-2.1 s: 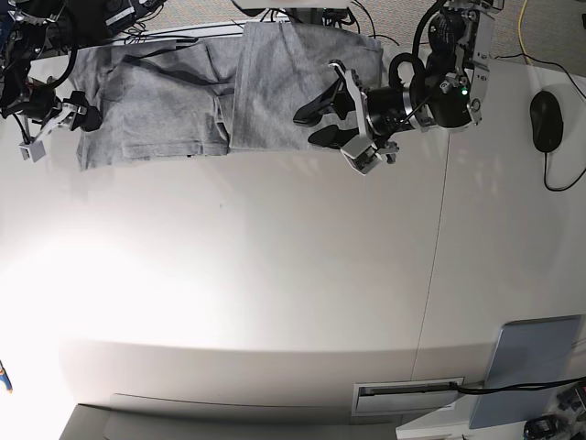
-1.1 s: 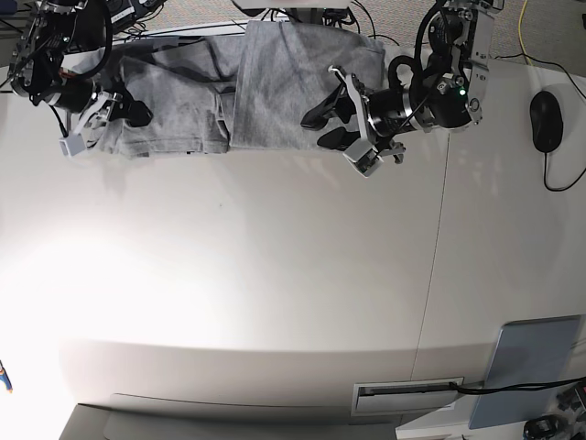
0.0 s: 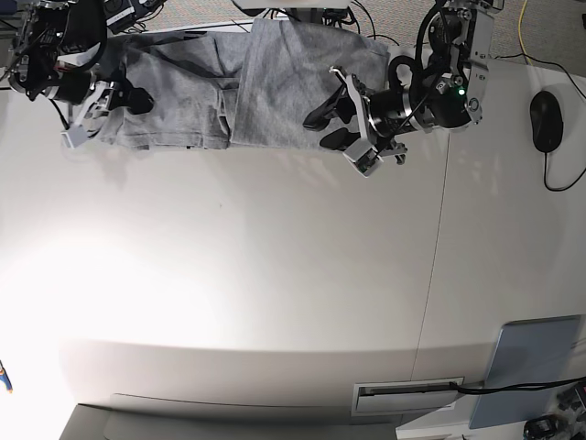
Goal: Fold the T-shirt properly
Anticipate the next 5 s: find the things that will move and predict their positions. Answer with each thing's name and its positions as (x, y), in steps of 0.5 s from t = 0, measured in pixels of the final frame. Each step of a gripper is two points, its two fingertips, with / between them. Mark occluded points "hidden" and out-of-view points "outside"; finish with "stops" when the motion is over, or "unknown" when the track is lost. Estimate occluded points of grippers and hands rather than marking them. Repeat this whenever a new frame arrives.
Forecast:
grey T-shirt with black lettering: (239, 88) (240, 90) (156, 126) (152, 135) (176, 137) (192, 140) (203, 141) (210, 139) (212, 135) stops
robot's left gripper: (324, 145)/(309, 127) (324, 145)/(309, 127) (324, 145)/(309, 127) (310, 135)/(295, 120) (289, 122)/(276, 105) (278, 117)/(265, 100) (282, 118)/(269, 100) (282, 118)/(269, 100) (285, 118)/(271, 101) (310, 137)/(295, 122) (313, 137)/(298, 121)
robot's right gripper: (154, 96)/(140, 98) (174, 90)/(170, 91) (75, 141)/(70, 141) (102, 140)/(96, 141) (151, 162)/(145, 163) (196, 170)/(188, 173) (229, 162)/(211, 169) (224, 145)/(208, 158) (226, 138)/(214, 155) (220, 134)/(205, 150) (216, 135)/(199, 150)

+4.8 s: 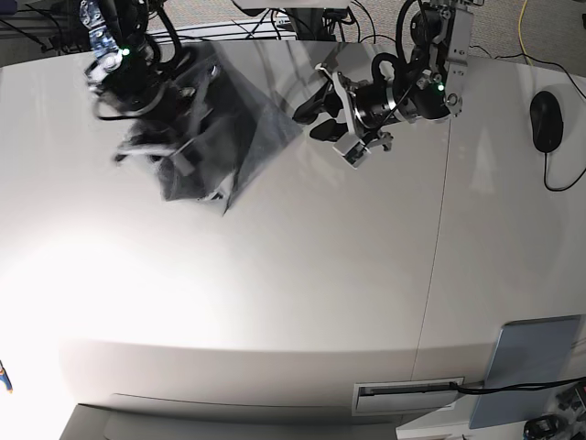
robot's left gripper: (314, 137)/(299, 121) (313, 136)/(298, 121) (313, 137)/(298, 121) (313, 137)/(298, 122) (313, 137)/(298, 122) (313, 137)/(298, 122) (313, 137)/(298, 122) (368, 166)/(351, 155) (340, 190)/(324, 175) (322, 173)/(308, 159) (297, 165)/(284, 149)
robot's right gripper: (204, 134)/(188, 148) (219, 144)/(203, 160) (225, 143)/(209, 159) (153, 140)/(136, 148) (169, 123)/(153, 131) (178, 118)/(177, 119) (196, 67)/(194, 69) (208, 57)/(195, 73) (160, 111)/(145, 125) (75, 113)/(58, 120) (70, 109)/(52, 117)

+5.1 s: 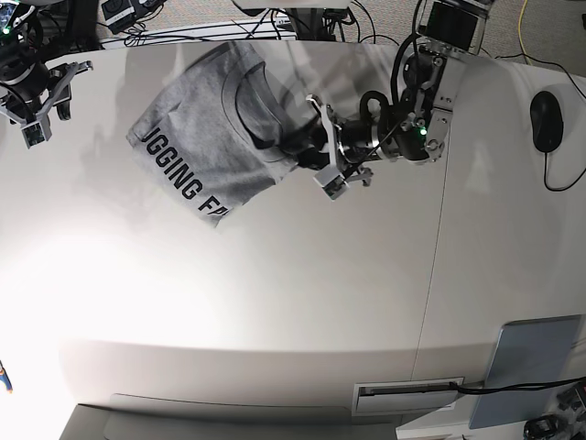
grey T-shirt with black lettering: (217, 131) (218, 131) (217, 131) (217, 131) (218, 131) (219, 131) (227, 144) (236, 167) (239, 169) (246, 166) (265, 169)
robot's left gripper: (296, 163)/(285, 150) (332, 149)/(327, 140) (315, 168)/(303, 151) (302, 140)/(298, 132) (304, 139)/(298, 125) (240, 107)/(239, 106) (268, 140)/(268, 140) (290, 206)/(290, 206) (284, 145)/(283, 144) (299, 119)/(298, 118) (342, 204)/(341, 203)
robot's right gripper: (70, 109)/(52, 116) (73, 112)/(56, 120) (76, 107)/(59, 114) (76, 107)/(59, 114) (78, 115)/(61, 122) (105, 149)/(101, 151) (145, 129)/(141, 131) (190, 108)/(187, 110) (137, 209)/(133, 211) (184, 224)/(181, 226) (206, 155)/(202, 157)

